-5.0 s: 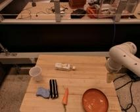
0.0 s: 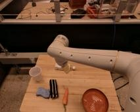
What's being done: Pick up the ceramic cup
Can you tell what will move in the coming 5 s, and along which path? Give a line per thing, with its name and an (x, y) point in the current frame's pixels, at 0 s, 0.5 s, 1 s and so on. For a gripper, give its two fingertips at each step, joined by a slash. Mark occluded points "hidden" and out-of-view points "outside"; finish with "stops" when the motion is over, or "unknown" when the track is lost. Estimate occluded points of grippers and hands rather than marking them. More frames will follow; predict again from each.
robot's right gripper: (67, 71)/(57, 59) (64, 70)/(53, 60) (62, 70)/(50, 61) (60, 71)/(48, 62) (58, 71)/(45, 63) (56, 72)/(43, 65) (55, 74)/(40, 68) (54, 75)/(40, 71) (54, 76)/(39, 72) (59, 76)/(44, 71) (58, 75)/(44, 69)

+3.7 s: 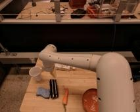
robot's right gripper: (54, 76)/(40, 72) (54, 76)/(40, 72) (59, 76)/(45, 71) (56, 75)/(43, 69) (54, 73)/(40, 67) (52, 71)/(37, 66) (48, 71)/(33, 68) (46, 72)/(30, 71) (45, 74)/(30, 73) (45, 75)/(32, 75) (41, 76)/(37, 76)

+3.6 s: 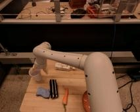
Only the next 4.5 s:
translucent white cup: (36, 74) (36, 74) (36, 74) (36, 75) (36, 74) (36, 73) (37, 71) (38, 70) (38, 69) (38, 69)
robot's right gripper: (46, 72)/(30, 72) (46, 74)/(30, 73) (44, 75)/(33, 75) (40, 75)/(38, 75) (41, 75)/(40, 75) (41, 72)/(40, 72) (42, 71)/(41, 71) (43, 70)/(42, 70) (43, 69)/(42, 69) (43, 69)/(42, 69)

